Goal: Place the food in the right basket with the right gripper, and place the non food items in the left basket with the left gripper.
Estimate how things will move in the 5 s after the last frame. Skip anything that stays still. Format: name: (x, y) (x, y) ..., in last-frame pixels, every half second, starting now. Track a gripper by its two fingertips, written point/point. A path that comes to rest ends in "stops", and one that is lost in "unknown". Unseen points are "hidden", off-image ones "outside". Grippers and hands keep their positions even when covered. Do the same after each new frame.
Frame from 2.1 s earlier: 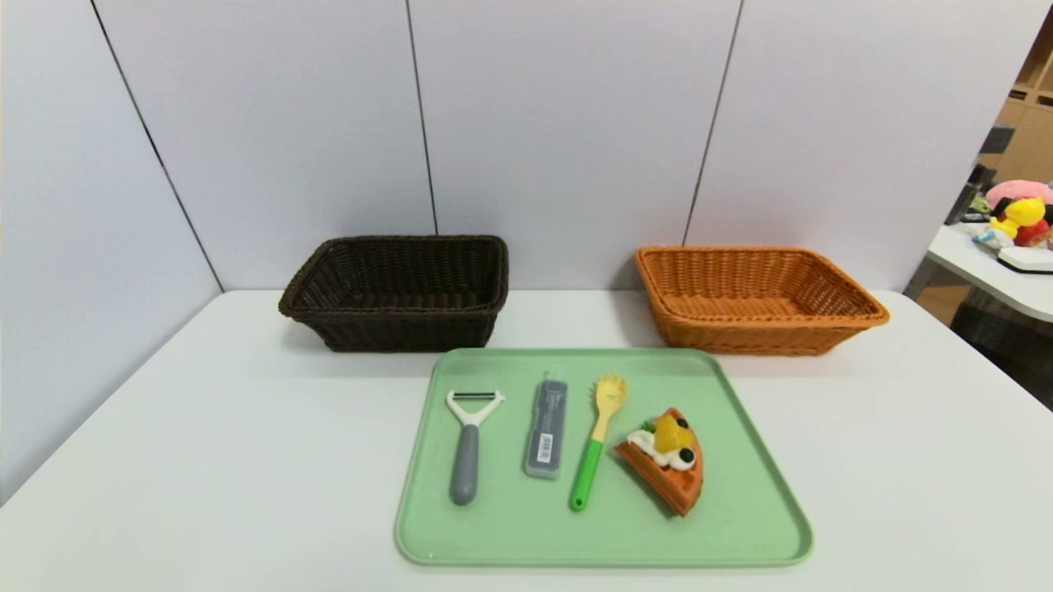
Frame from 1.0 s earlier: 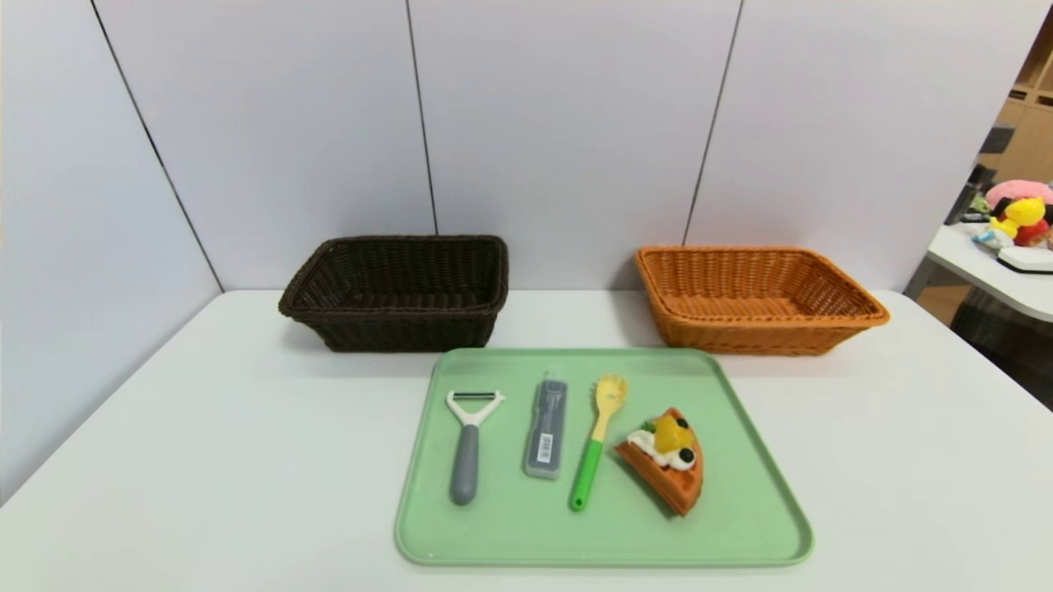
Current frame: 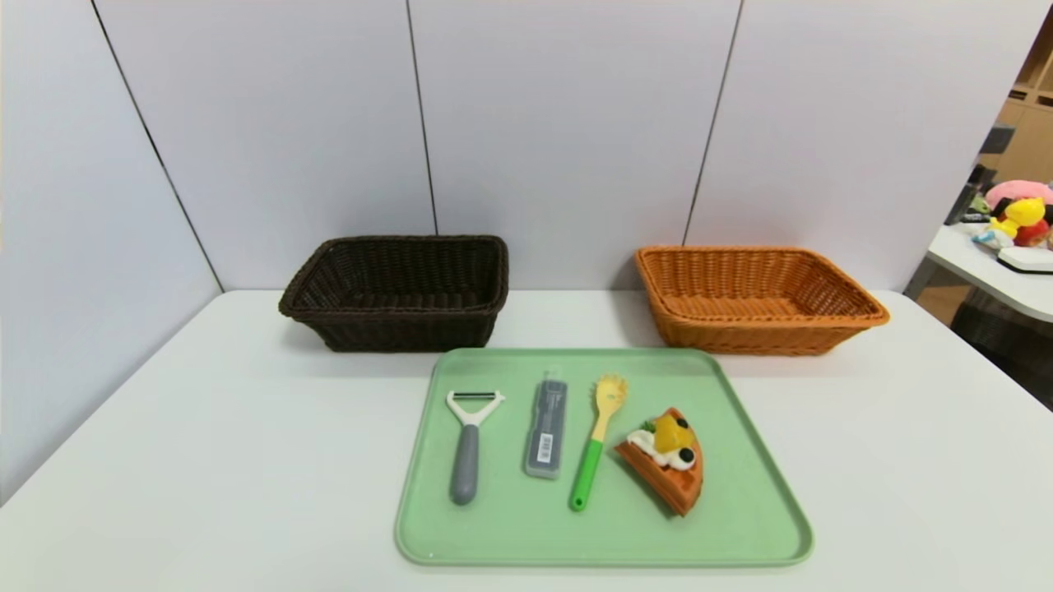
left gripper: outside outside (174, 482)/(74, 454) (240, 445)/(144, 428) (362, 462)/(275, 433) (466, 479)/(392, 448) (538, 454)/(469, 432) (536, 445)/(461, 428) (527, 446)/(453, 431) (516, 448)/(445, 434) (509, 450)/(439, 437)
right gripper: outside outside (948, 444)/(1038, 434) (866, 420)/(946, 415) (820, 428)/(901, 417) (796, 429)/(877, 416) (793, 431)/(874, 418) (793, 431)/(874, 418) (801, 435)/(881, 423) (809, 440)/(890, 430) (817, 442)/(897, 432)

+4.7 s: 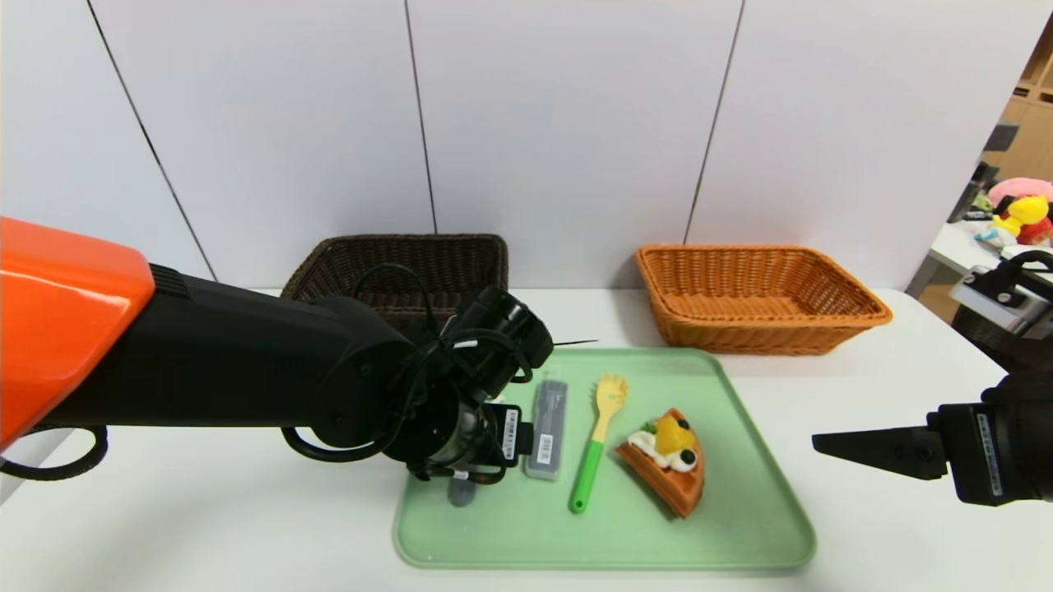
grey-handled peeler: (471, 442) (471, 442) (471, 442) (471, 442) (455, 417) (431, 364) (400, 277) (389, 251) (387, 251) (387, 258) (389, 285)
left gripper: (512, 449)/(441, 436) (507, 450)/(438, 439) (494, 451)/(448, 442) (480, 451)/(457, 447) (463, 425)/(442, 419) (439, 371)/(418, 364) (404, 285)/(387, 275) (393, 257)/(380, 245) (391, 257)/(378, 245) (391, 264)/(378, 252) (393, 274)/(373, 259)
right gripper: (813, 442)/(893, 433) (821, 442)/(900, 431) (823, 439)/(902, 429) (827, 438)/(905, 426) (830, 435)/(908, 425) (834, 436)/(911, 426) (837, 440)/(914, 429) (839, 441)/(916, 431) (837, 450)/(915, 439) stops

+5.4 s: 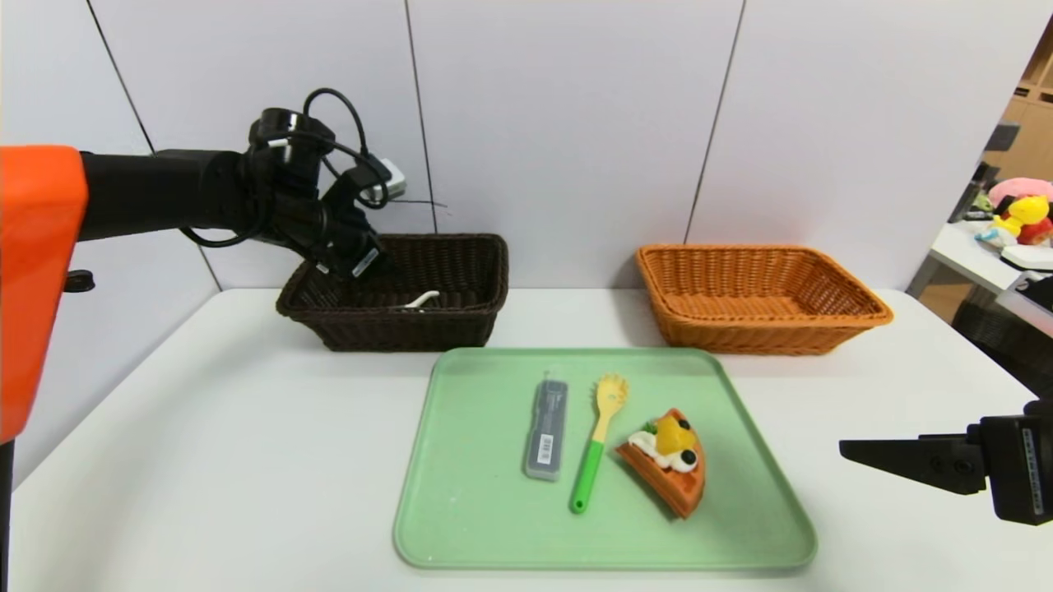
left gripper: (392, 270)/(360, 248) (439, 293)/(393, 275) (486, 316)/(427, 301) (532, 341)/(459, 330) (558, 403)/(480, 396) (572, 418)/(497, 412) (577, 424)/(504, 417) (577, 428)/(509, 422) (572, 429)/(516, 423) (564, 429)/(523, 424) (556, 427)/(521, 422)
right gripper: (839, 447)/(920, 439) (844, 453)/(924, 444) (848, 458)/(928, 449) (853, 464)/(932, 454) (865, 470)/(943, 459) (872, 472)/(949, 460) (871, 479)/(948, 468) (870, 483)/(948, 470) (868, 486)/(941, 471) stops

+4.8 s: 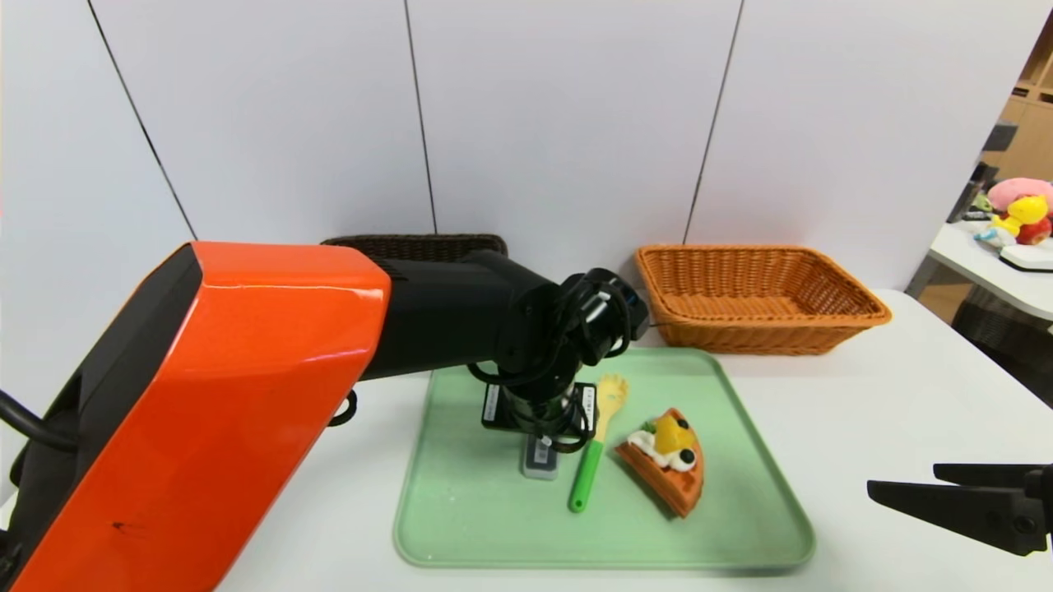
grey plastic case with barcode: (543, 428) (526, 405) (481, 326) (436, 292) (392, 259) (388, 267) (403, 300) (401, 311) (400, 312) hidden hidden
left gripper: (559, 429)/(525, 424) (544, 407)/(508, 401) (500, 328)/(465, 318) (451, 299)/(422, 283) (401, 269)/(380, 249) (392, 272)/(368, 248) (392, 283)/(363, 253) (396, 271)/(363, 247) (459, 282)/(406, 260) (521, 326)/(453, 315) (590, 391)/(508, 381)

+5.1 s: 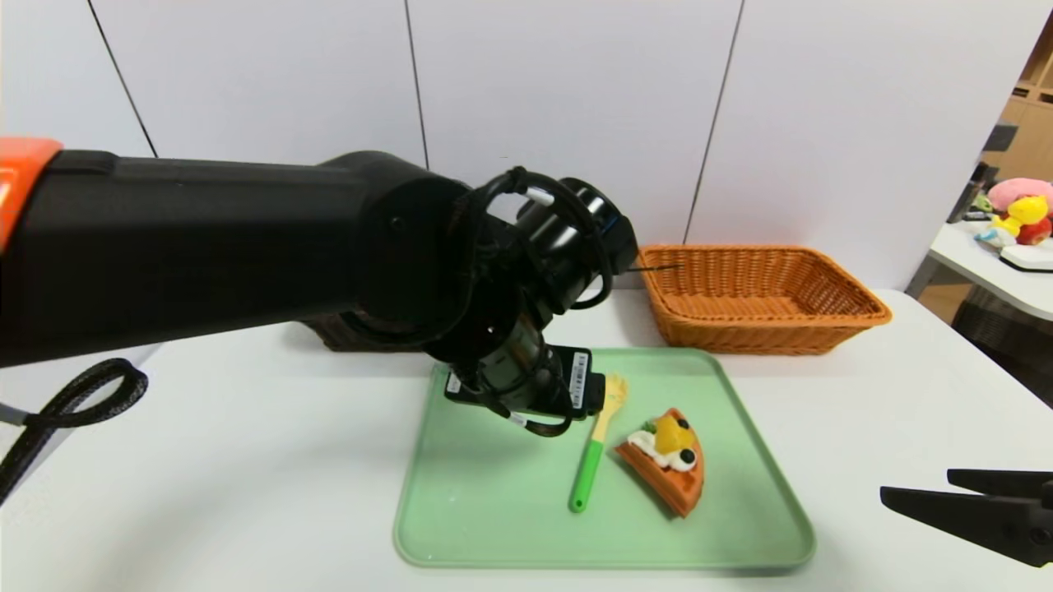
yellow and green pasta spoon: (597, 439) (597, 439) (597, 439) (597, 439) (597, 439) (597, 439) (589, 436) (563, 401) (480, 276) (397, 219) (397, 229)
left gripper: (599, 400)/(515, 390) (622, 449)/(545, 429) (626, 459)/(555, 440) (627, 460)/(558, 442) (626, 458)/(562, 441) (616, 456)/(570, 442) (592, 451)/(576, 442) (566, 417)/(550, 410) (484, 291)/(467, 283) (391, 232)/(380, 222) (386, 244)/(376, 233)

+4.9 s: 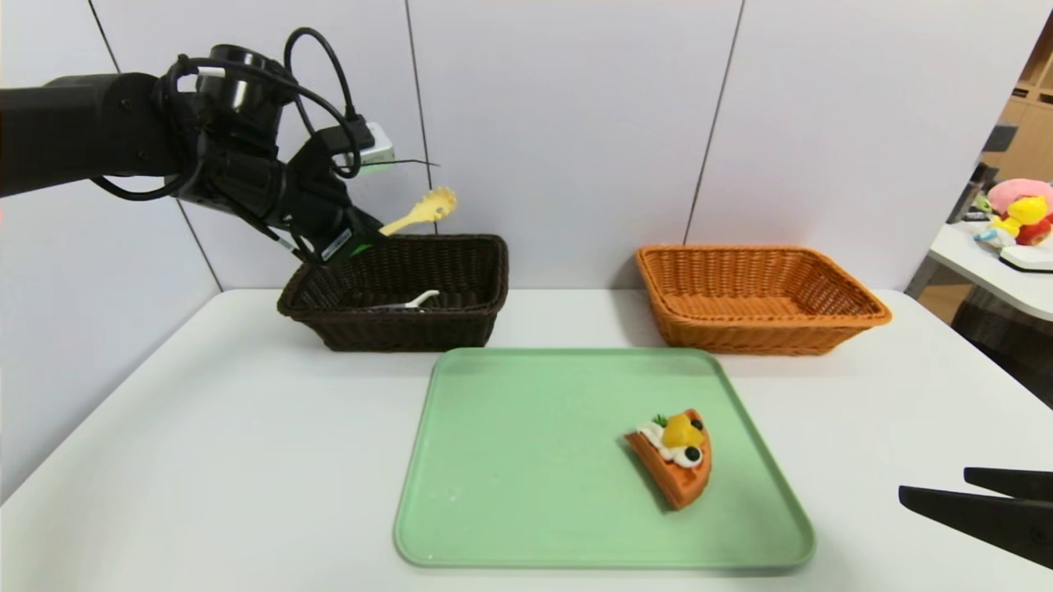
yellow and green pasta spoon: (397, 225) (400, 256) (413, 303) stops
left gripper: (385, 240)/(375, 229) (393, 269)/(381, 258) (388, 286)/(360, 257) (405, 269)/(362, 247) (389, 288)/(332, 264) (410, 396)/(340, 370) (460, 398)/(393, 376) (468, 407)/(399, 384) (474, 410)/(405, 387) stops
right gripper: (898, 495)/(964, 475) (901, 500)/(967, 480) (902, 503)/(967, 483) (905, 497)/(971, 477) (886, 481)/(948, 458) (798, 459)/(863, 436) (700, 463)/(771, 432) (659, 467)/(723, 430) (640, 473)/(702, 431) (624, 460)/(690, 417) (629, 456)/(688, 417)

